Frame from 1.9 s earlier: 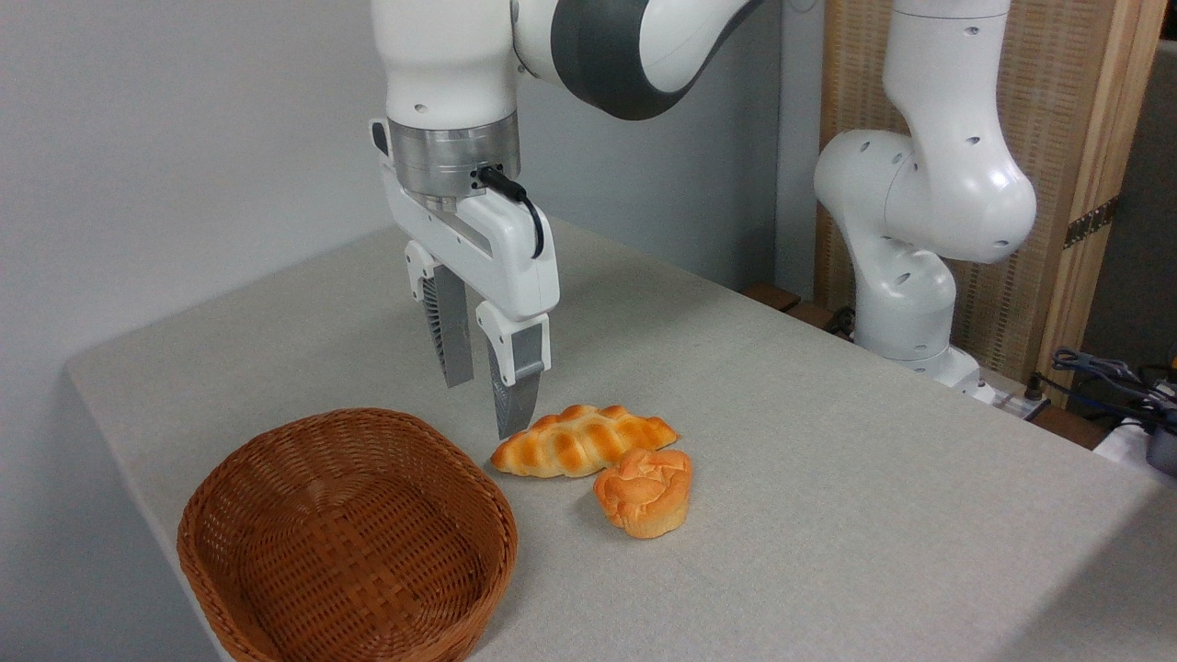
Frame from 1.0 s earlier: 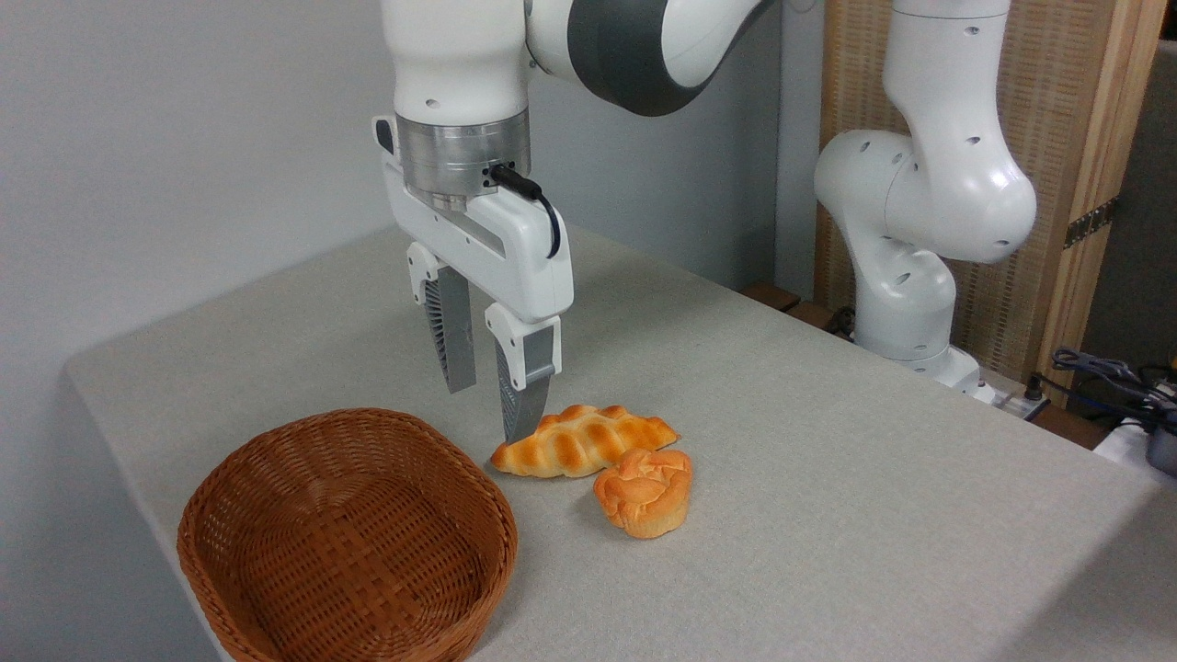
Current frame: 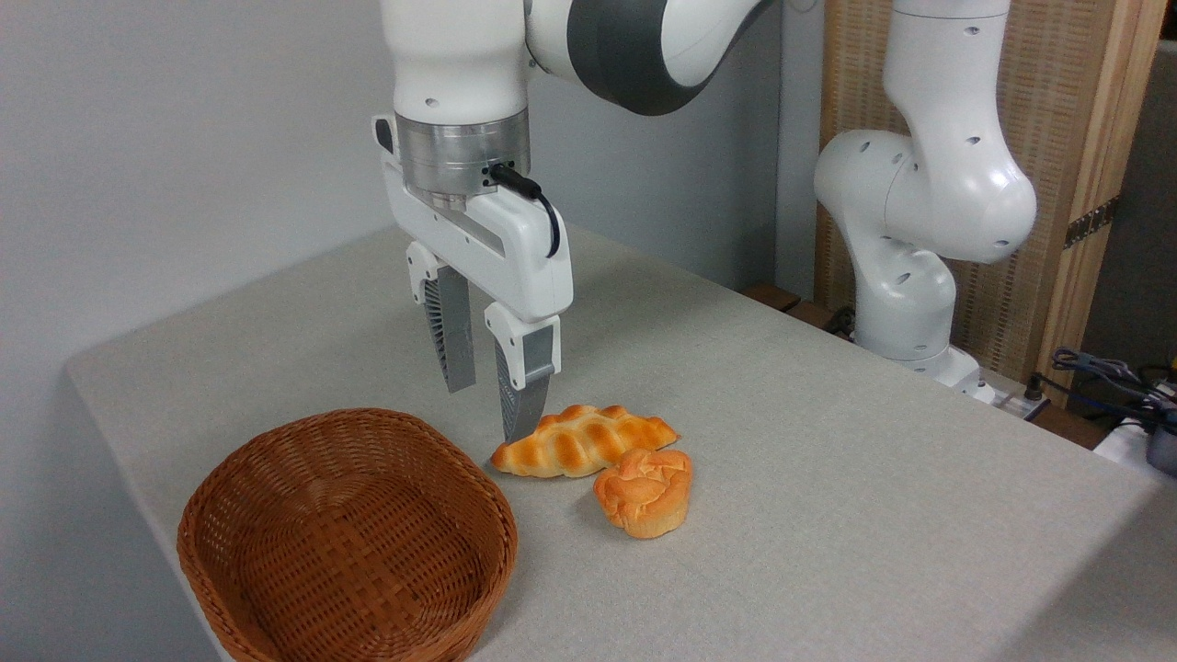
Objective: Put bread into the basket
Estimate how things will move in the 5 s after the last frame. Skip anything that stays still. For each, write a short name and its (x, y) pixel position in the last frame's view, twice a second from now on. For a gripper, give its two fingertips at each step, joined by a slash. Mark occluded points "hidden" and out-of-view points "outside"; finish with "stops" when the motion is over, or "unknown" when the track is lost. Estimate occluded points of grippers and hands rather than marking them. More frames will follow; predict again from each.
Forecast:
white two-finger gripper: (462, 388)/(519, 440) (462, 388)/(519, 440) (462, 388)/(519, 440) (462, 388)/(519, 440) (465, 388)/(522, 440) (500, 399)/(558, 450) (583, 428)/(641, 477) (623, 446)/(680, 492) (624, 458)/(678, 503) (622, 468)/(674, 514) (626, 472)/(669, 510)

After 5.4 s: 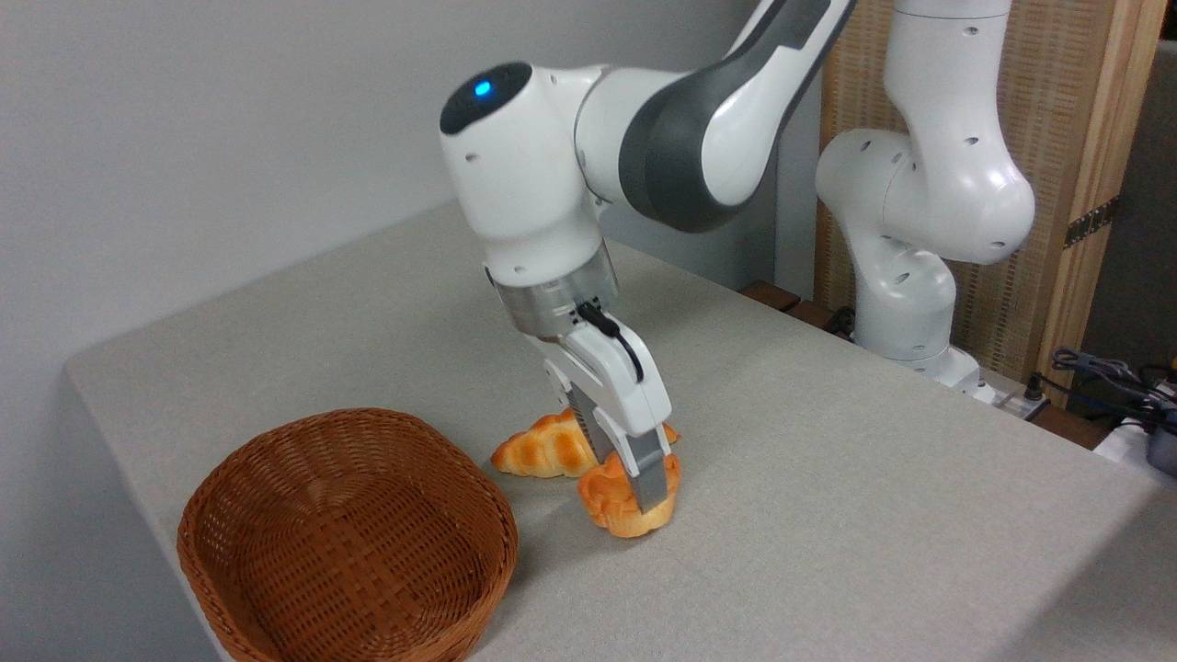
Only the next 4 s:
round orange bread bun: (629, 491) (541, 460) (397, 485) (385, 492) (337, 525) (313, 526) stops
white two-finger gripper: (611, 469)/(653, 506) (530, 430)/(566, 467) (388, 452)/(421, 502) (374, 462)/(407, 513) (368, 460)/(406, 521) (384, 439)/(430, 504) (423, 387)/(481, 446) (450, 356)/(518, 406) (449, 368)/(519, 414)

